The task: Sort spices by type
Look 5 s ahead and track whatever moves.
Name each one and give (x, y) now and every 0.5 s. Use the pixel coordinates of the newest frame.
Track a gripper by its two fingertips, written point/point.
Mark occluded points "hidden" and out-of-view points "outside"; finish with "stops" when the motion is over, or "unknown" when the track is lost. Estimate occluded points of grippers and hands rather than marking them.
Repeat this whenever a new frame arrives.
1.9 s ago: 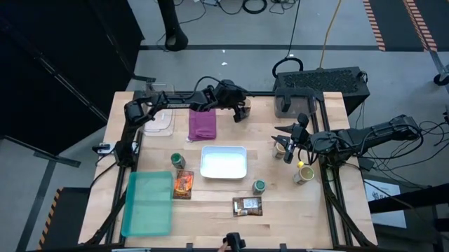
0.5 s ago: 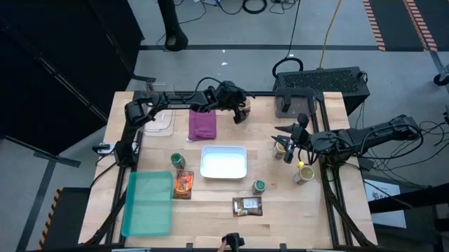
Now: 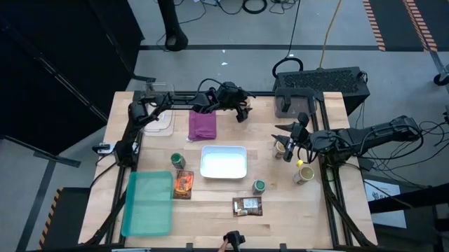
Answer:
brown paper cup: (245, 109) (245, 109) (245, 109) (245, 109) (245, 109) (245, 108) (245, 107) (242, 122) (220, 153) (182, 179) (166, 189)
robot's left gripper: (246, 95)/(252, 109) (246, 94)/(252, 108) (245, 96)/(250, 109) (246, 99)/(251, 112) (246, 99)/(251, 111) (246, 99)/(250, 110) (246, 94)/(251, 105) (244, 109)/(248, 122) (222, 140)/(226, 155) (180, 175)/(185, 191) (157, 185)/(162, 200)

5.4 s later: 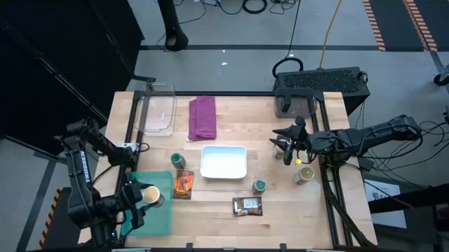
brown paper cup: (154, 197) (156, 191) (155, 183) (156, 183) (156, 184) (156, 184) (156, 184) hidden (156, 184) stops
robot's left gripper: (154, 187)/(159, 202) (155, 180)/(161, 195) (153, 174)/(160, 187) (155, 174)/(162, 185) (153, 173)/(162, 186) (156, 173)/(165, 189) (190, 173)/(197, 191) (201, 158)/(209, 175) (215, 145)/(221, 162) (233, 141)/(236, 159) (229, 137)/(234, 155)
robot's right gripper: (269, 139)/(272, 132) (269, 150)/(270, 142) (269, 153)/(270, 145) (269, 153)/(270, 145) (269, 153)/(270, 145) (269, 153)/(270, 145) (269, 151)/(270, 144) (270, 152)/(271, 144) (268, 139)/(271, 133) (260, 154)/(261, 149) (273, 167)/(278, 162)

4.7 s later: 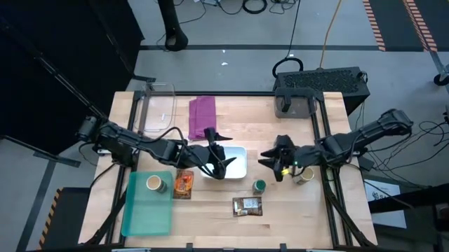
robot's left gripper: (233, 138)/(237, 156) (229, 138)/(234, 155) (229, 129)/(237, 146) (235, 150)/(239, 169) (230, 164)/(232, 183) (215, 159)/(223, 175) (196, 183)/(204, 197) (193, 199)/(197, 217) (194, 188)/(195, 205) (186, 185)/(186, 201) (186, 188)/(186, 201)
robot's right gripper: (258, 160)/(261, 155) (276, 177)/(281, 173) (272, 176)/(275, 169) (275, 185)/(276, 176) (272, 183)/(274, 174) (271, 162)/(274, 154) (272, 156)/(275, 148) stops

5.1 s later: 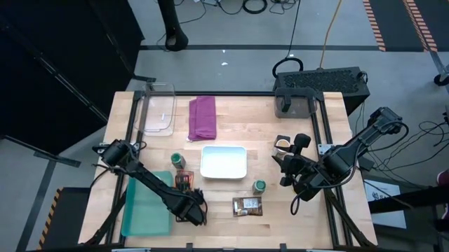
orange spice packet: (184, 184) (185, 185) (189, 186) (195, 185) (201, 177) (198, 143) (195, 108) (167, 92) (155, 92) stops
robot's left gripper: (187, 189)/(187, 200) (187, 196)/(187, 197) (191, 203)/(191, 203) (198, 199)/(198, 199) (202, 190)/(202, 190) (209, 168)/(209, 168) (205, 122)/(205, 122) (172, 92)/(172, 92) (161, 101)/(161, 101) (162, 92)/(162, 92) (164, 94)/(164, 94)

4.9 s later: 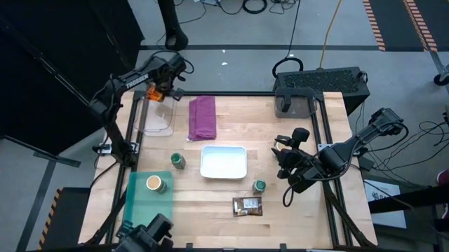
orange spice packet: (155, 93) (156, 92) (159, 99) (161, 104) stops
robot's left gripper: (164, 93)/(164, 93) (165, 92)/(165, 92) (163, 92)/(166, 94) (164, 97)/(168, 100) (203, 124)/(206, 129) (209, 139)/(212, 144) (230, 152)/(230, 157) (227, 139)/(228, 144) (224, 127)/(225, 132) (224, 136)/(225, 140) (220, 165)/(219, 170)
robot's right gripper: (272, 147)/(275, 140) (273, 147)/(276, 139) (273, 147)/(276, 139) (273, 147)/(276, 139) (272, 152)/(275, 144) (263, 169)/(266, 161) (259, 164)/(262, 157) (258, 176)/(260, 169) (267, 178)/(268, 171) (294, 185)/(296, 178) (290, 180)/(291, 172)

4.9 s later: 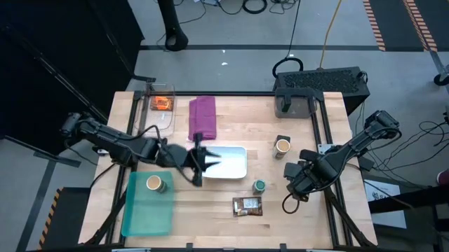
green-lidded spice jar: (258, 187) (258, 187) (258, 187) (258, 187) (258, 187) (258, 186) (258, 186) (258, 182) (257, 174) hidden hidden
robot's left gripper: (222, 157)/(221, 162) (222, 180)/(221, 185) (220, 156)/(221, 161) (216, 149)/(218, 153) (215, 146)/(217, 150) (215, 146)/(217, 151) (215, 146)/(217, 151) (215, 146)/(217, 151) (215, 146)/(217, 151) (209, 145)/(211, 149) (201, 151)/(203, 155)
robot's right gripper: (295, 180)/(297, 172) (277, 185)/(276, 176) (280, 173)/(280, 163) (270, 179)/(270, 170) (263, 191)/(264, 174) (258, 193)/(260, 175) (257, 193)/(258, 177) (259, 188)/(259, 180) (257, 177)/(257, 168) (236, 162)/(236, 153) (229, 163)/(230, 155)

